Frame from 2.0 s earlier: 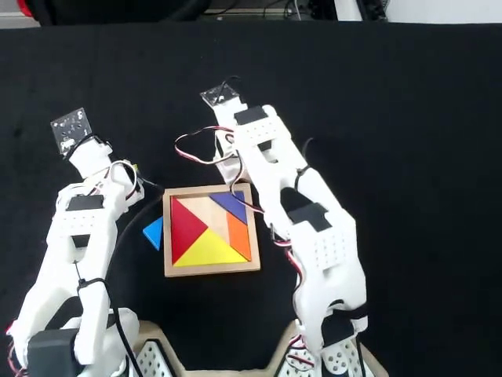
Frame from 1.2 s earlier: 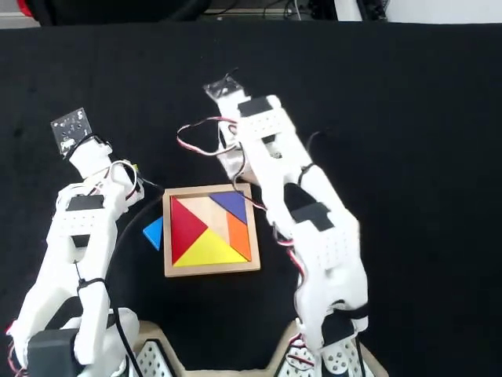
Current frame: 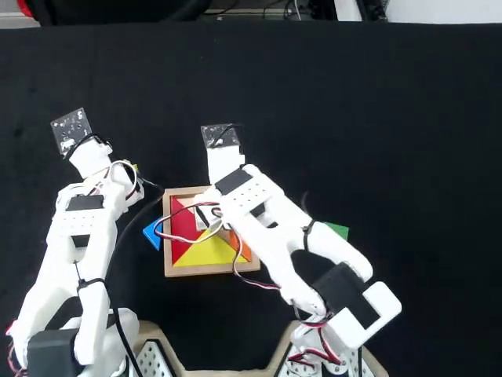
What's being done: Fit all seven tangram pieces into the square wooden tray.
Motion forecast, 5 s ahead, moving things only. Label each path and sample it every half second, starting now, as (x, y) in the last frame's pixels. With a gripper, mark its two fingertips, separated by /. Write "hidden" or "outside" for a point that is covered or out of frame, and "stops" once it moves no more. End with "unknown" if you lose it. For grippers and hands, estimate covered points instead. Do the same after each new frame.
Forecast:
tan small triangle: (231, 232) (228, 232) (224, 226) (223, 224) (223, 226) stops
left gripper: (125, 200)/(134, 194) (125, 200)/(134, 194) (125, 200)/(134, 194) (125, 200)/(134, 194) (125, 200)/(134, 194) (125, 200)/(134, 194) (125, 200)/(134, 194) (125, 200)/(134, 194) (125, 200)/(134, 194) (125, 203)/(134, 200) (138, 215)/(148, 214)
right gripper: (223, 232)/(240, 230) (220, 233)/(237, 231) (216, 228)/(233, 223) (215, 226)/(231, 220) (215, 228)/(232, 221) (214, 225)/(232, 218) (211, 219)/(231, 211) (221, 220)/(236, 213) (243, 188)/(259, 183) (311, 207)/(328, 207) (329, 210)/(350, 213)

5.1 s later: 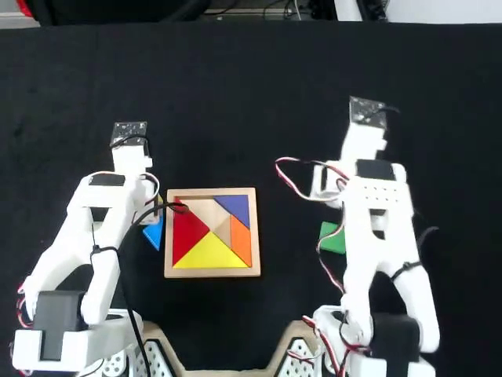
green square: (333, 237) (333, 237) hidden hidden hidden hidden (315, 231) (315, 231) (315, 229) (286, 220) (235, 215)
left gripper: (141, 218)/(151, 218) (140, 219)/(150, 218) (138, 219)/(148, 218) (137, 219)/(147, 217) (137, 218)/(147, 217) (137, 218)/(147, 216) (137, 218)/(147, 216) (137, 218)/(147, 216) (137, 218)/(147, 216) (132, 218)/(142, 216) (121, 218)/(131, 215)
right gripper: (334, 210)/(356, 214) (338, 228)/(366, 232) (332, 236)/(361, 240) (326, 241)/(356, 244) (320, 236)/(350, 238) (314, 232)/(343, 232) (303, 230)/(333, 228) (301, 234)/(331, 232) (302, 232)/(329, 230) (273, 224)/(299, 217) (225, 224)/(246, 207)

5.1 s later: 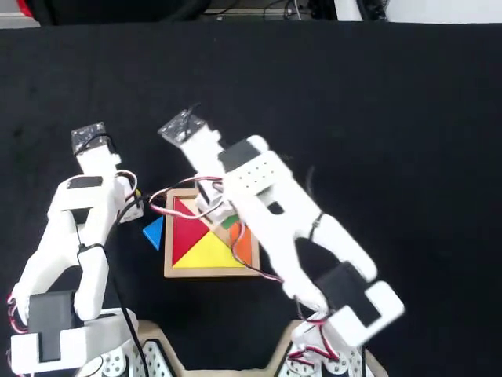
green square: (228, 214) (218, 224) hidden (213, 213) stops
left gripper: (120, 218)/(129, 214) (118, 218)/(127, 214) (118, 218)/(127, 214) (118, 218)/(127, 214) (118, 218)/(127, 214) (118, 218)/(128, 214) (118, 218)/(129, 214) (132, 223)/(153, 223) (135, 228)/(164, 231) (134, 229)/(157, 232) (134, 228)/(158, 233)
right gripper: (218, 224)/(239, 206) (209, 233)/(228, 214) (211, 228)/(230, 209) (207, 224)/(226, 204) (205, 218)/(226, 198) (208, 210)/(229, 191) (210, 203)/(233, 183) (264, 209)/(290, 197) (280, 209)/(305, 200) stops

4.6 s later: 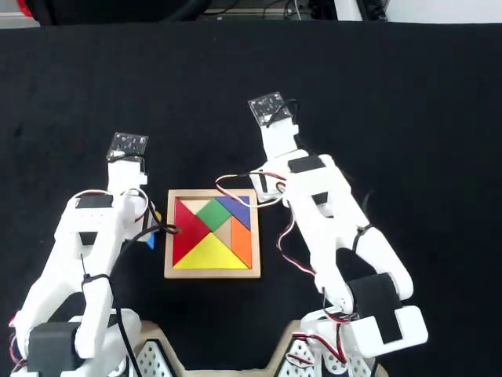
blue small triangle: (148, 232) (148, 232) (147, 232) (145, 229) (145, 228) (145, 228) (146, 228) (145, 228) (146, 227) (146, 223) (145, 218)
left gripper: (134, 229)/(155, 232) (135, 227)/(159, 233) (132, 224)/(158, 233) (118, 217)/(134, 225) (118, 216)/(130, 227) (128, 219)/(139, 234) (138, 222)/(147, 241) (138, 222)/(145, 240) (140, 221)/(144, 240) (142, 218)/(145, 237) (141, 213)/(144, 232)

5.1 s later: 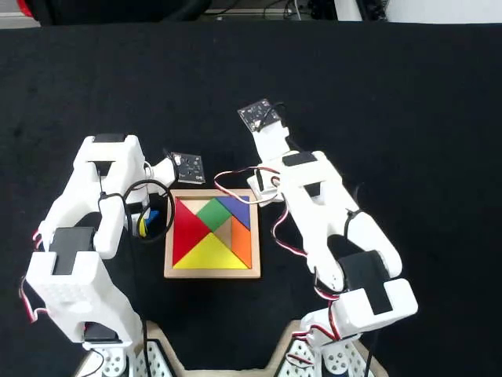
blue small triangle: (145, 218) (151, 207) (184, 202) (199, 200) (198, 202) (195, 202) stops
left gripper: (141, 213)/(144, 232) (147, 202)/(149, 221) (181, 197)/(182, 215) (197, 196)/(197, 213) (195, 196)/(196, 215) (190, 197)/(193, 212) (185, 198)/(190, 207) (185, 199)/(190, 206) (185, 200)/(191, 205) (145, 172)/(152, 176) (83, 128)/(91, 128)
right gripper: (279, 213)/(304, 202) (279, 213)/(304, 202) (296, 208)/(321, 202) (302, 205)/(328, 200) (302, 204)/(328, 200) (305, 202)/(330, 198) (309, 199)/(335, 196) (314, 196)/(340, 194) (318, 194)/(344, 193) (329, 170)/(350, 169) (346, 130)/(360, 130)

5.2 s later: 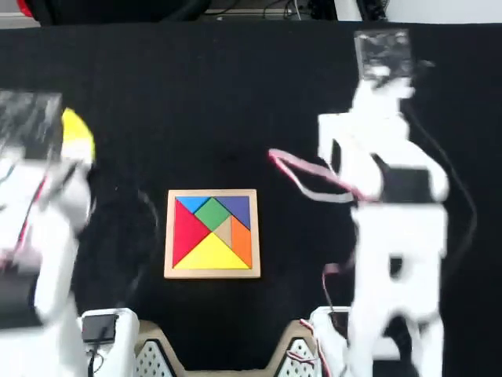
left gripper: (58, 110)/(67, 109) (38, 198)/(46, 199) (95, 151)/(103, 151) (111, 176)/(118, 177) (106, 199)/(113, 199) (103, 220)/(110, 219) (111, 240)/(117, 240) (112, 244)/(118, 244) stops
right gripper: (353, 114)/(364, 114) (374, 187)/(383, 187) (342, 162)/(351, 161) (344, 177)/(352, 177) (330, 185)/(338, 184) (324, 203)/(332, 202) (331, 230)/(339, 229) (335, 236)/(343, 235) (328, 236)/(336, 235) stops

